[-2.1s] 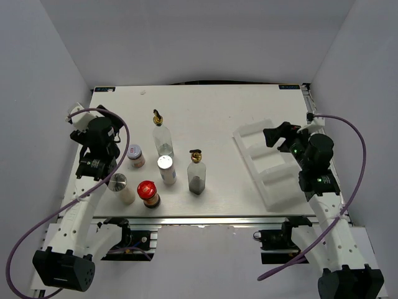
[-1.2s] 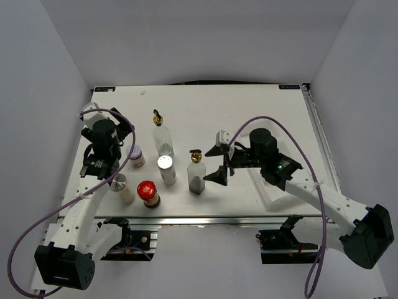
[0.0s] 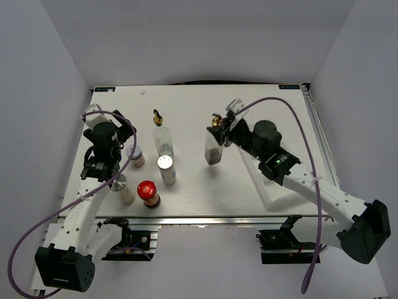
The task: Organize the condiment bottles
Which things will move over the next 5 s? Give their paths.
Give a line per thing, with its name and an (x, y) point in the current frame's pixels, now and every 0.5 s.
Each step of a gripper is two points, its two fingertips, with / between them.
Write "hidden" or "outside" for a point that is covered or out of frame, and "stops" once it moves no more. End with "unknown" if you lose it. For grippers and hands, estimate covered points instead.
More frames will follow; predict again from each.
gold-spout glass bottle with dark contents: (215, 141) (261, 112) (269, 111) (269, 116) (267, 121) stops
clear gold-spout glass bottle: (163, 137) (163, 137) (163, 137) (163, 137) (163, 137) (163, 137) (163, 137) (163, 137) (163, 137) (163, 137) (179, 128)
robot's left gripper: (109, 132)/(127, 120) (108, 132)/(126, 120) (108, 133)/(126, 122) (108, 134)/(126, 122) (107, 134)/(126, 122) (107, 134)/(126, 122) (107, 134)/(126, 122) (106, 137)/(124, 124) (107, 140)/(124, 126) stops
robot's right gripper: (208, 126)/(214, 120) (258, 88)/(267, 86) (266, 88)/(274, 86) (266, 100)/(273, 96) (263, 105)/(269, 101) (261, 106)/(273, 97) (264, 97)/(281, 86) (254, 88)/(273, 72) (194, 117)/(205, 97) (160, 134)/(170, 119) (150, 129)/(153, 123)

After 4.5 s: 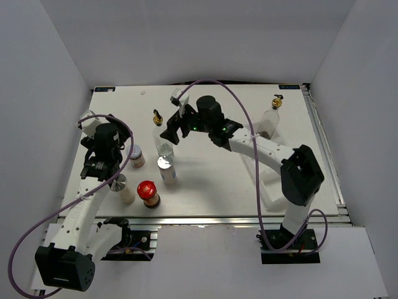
clear gold-spout glass bottle: (163, 137) (179, 128) (195, 119) (221, 110) (245, 117) (253, 123) (255, 126) stops
robot's left gripper: (105, 140)/(121, 126) (104, 141)/(121, 126) (105, 141)/(122, 127) (108, 142)/(125, 128) (109, 141)/(126, 127) (110, 140)/(127, 127) (111, 140)/(128, 127) (111, 140)/(128, 127) (112, 140)/(129, 127) (111, 144)/(127, 130) (110, 146)/(126, 132)
robot's right gripper: (160, 134)/(170, 119) (150, 129)/(153, 123) (163, 125)/(167, 118) (219, 95)/(226, 90) (243, 103)/(250, 99) (245, 109)/(252, 106) (245, 111)/(257, 105) (247, 103)/(267, 94) (229, 103)/(246, 88) (182, 169)/(187, 149) (160, 179)/(165, 162)

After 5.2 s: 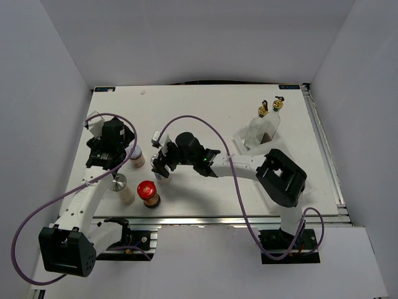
silver-lid shaker with blue label: (160, 169) (179, 166) (247, 149) (267, 148) (272, 150) (278, 152) stops
silver-lid shaker with beige contents: (122, 189) (122, 189) (122, 189) (122, 189) (122, 189) (122, 189) (122, 189) (122, 189) (124, 167) (140, 140) (176, 144)
robot's left gripper: (109, 147)/(125, 132) (109, 146)/(125, 131) (110, 144)/(126, 130) (110, 146)/(126, 132) (109, 149)/(125, 134) (101, 157)/(117, 140) (103, 176)/(123, 163) (110, 189)/(127, 180) (110, 168)/(128, 159) (125, 135)/(142, 126) (167, 141)/(184, 137)
robot's right gripper: (152, 170)/(158, 154) (171, 165)/(178, 153) (245, 136)/(261, 134) (273, 139)/(288, 143) (275, 139)/(290, 143) (272, 135)/(292, 140) (269, 131)/(291, 133) (264, 133)/(285, 133) (241, 146)/(256, 134) (205, 156)/(213, 136) (179, 160)/(185, 139)

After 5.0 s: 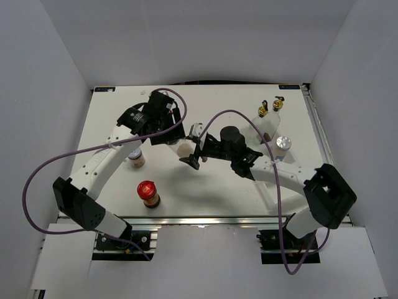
silver-lid shaker with beige contents: (180, 145) (183, 147) (210, 150) (251, 153) (265, 156) stops
red-lid sauce jar: (149, 194) (149, 194) (149, 194) (149, 194) (149, 194) (149, 194) (149, 194) (149, 194) (158, 190) (176, 184) (196, 175)
robot's left gripper: (167, 141)/(185, 137) (167, 140)/(186, 136) (150, 131)/(170, 122) (125, 141)/(143, 129) (121, 144)/(138, 131) (121, 143)/(138, 130) (121, 144)/(138, 131) (120, 145)/(137, 132) (119, 150)/(135, 136) (111, 152)/(127, 137) (114, 145)/(131, 131)
robot's right gripper: (179, 158)/(185, 138) (169, 150)/(175, 134) (197, 150)/(206, 137) (248, 143)/(264, 139) (256, 148)/(272, 147) (256, 140)/(276, 139) (251, 130)/(272, 127) (191, 181)/(199, 162) (151, 203)/(154, 182) (140, 200)/(143, 183) (187, 173)/(201, 161)

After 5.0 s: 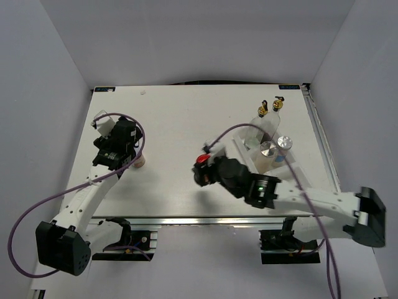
red-lid sauce jar: (203, 169) hidden hidden hidden hidden (296, 175) stops
small white-lid spice jar: (136, 156) (136, 156) (136, 156) (136, 156) (136, 156) (136, 156) (153, 152) (182, 149) (187, 148) (186, 149) (184, 149)
robot's left gripper: (115, 145)/(131, 131) (121, 144)/(137, 130) (122, 147)/(138, 134) (122, 149)/(138, 136) (122, 154)/(138, 141) (128, 156)/(140, 147) (143, 150)/(156, 144) (175, 144)/(190, 143) (177, 143)/(192, 142) (175, 143)/(190, 142) (173, 143)/(188, 141)
robot's right gripper: (193, 168)/(207, 157) (267, 163)/(286, 167) (290, 162)/(307, 171) (292, 160)/(309, 171) (292, 152)/(311, 164) (290, 141)/(311, 151) (253, 134)/(273, 129) (205, 167)/(215, 151) (185, 161)/(193, 144) (177, 151)/(183, 138) (174, 150)/(178, 137)

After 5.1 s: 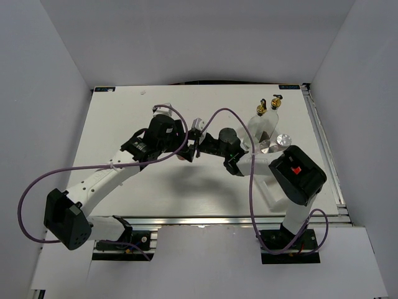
small white-lid spice jar: (183, 149) (191, 157) (231, 159) (267, 167) (274, 172) stops
robot's left gripper: (173, 143)/(188, 141) (172, 137)/(192, 134) (158, 126)/(177, 119) (155, 127)/(174, 120) stops
robot's right gripper: (173, 150)/(178, 136) (181, 160)/(186, 147) (223, 157)/(237, 150) (259, 161)/(275, 163) (267, 166)/(284, 168) (273, 167)/(290, 171) (271, 168)/(288, 171) stops

